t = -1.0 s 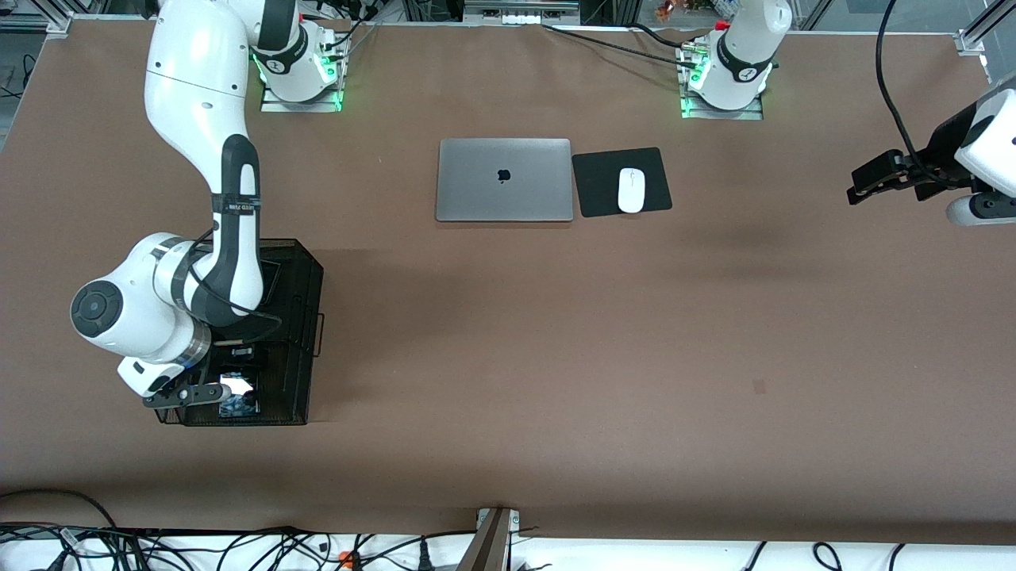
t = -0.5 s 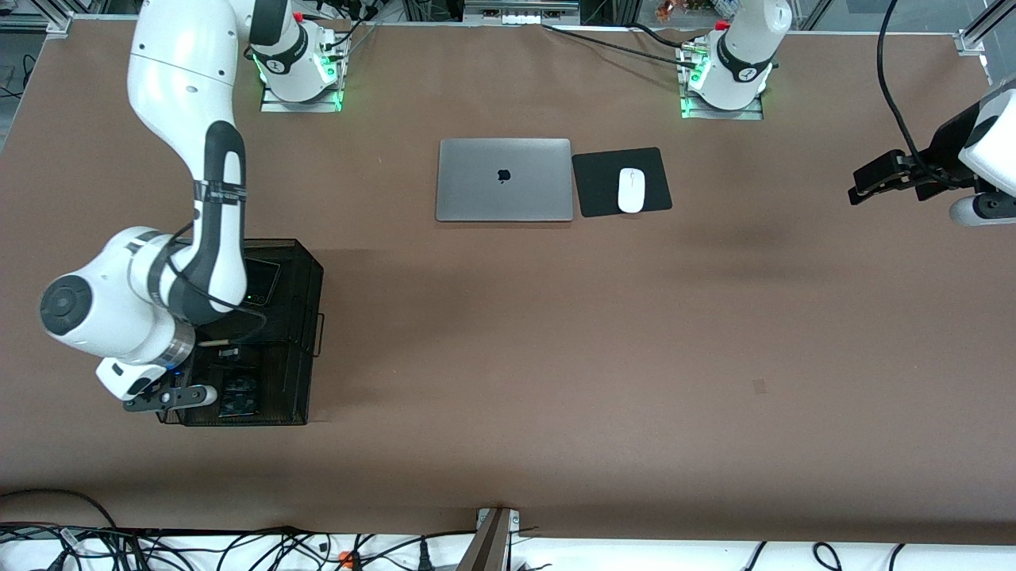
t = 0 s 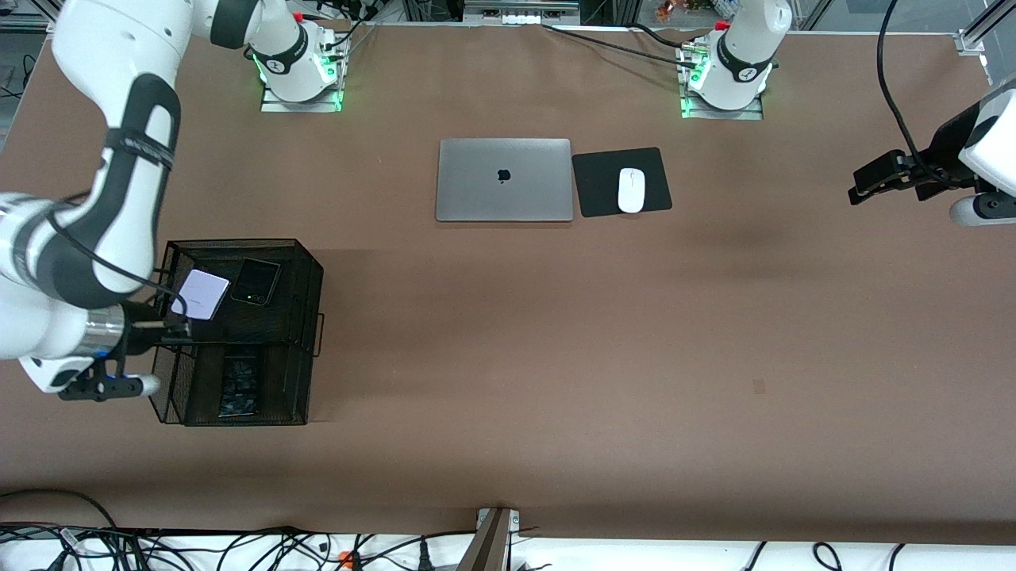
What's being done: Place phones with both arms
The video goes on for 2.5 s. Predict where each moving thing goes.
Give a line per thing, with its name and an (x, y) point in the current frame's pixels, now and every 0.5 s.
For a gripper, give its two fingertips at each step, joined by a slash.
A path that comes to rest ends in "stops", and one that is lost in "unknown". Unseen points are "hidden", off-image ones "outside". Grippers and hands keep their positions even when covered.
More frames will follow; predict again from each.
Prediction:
robot's right gripper: (179, 335)/(225, 332) (158, 267)/(212, 270) (151, 265)/(210, 268) (123, 261)/(188, 261) (121, 272)/(182, 273) (140, 258)/(198, 261)

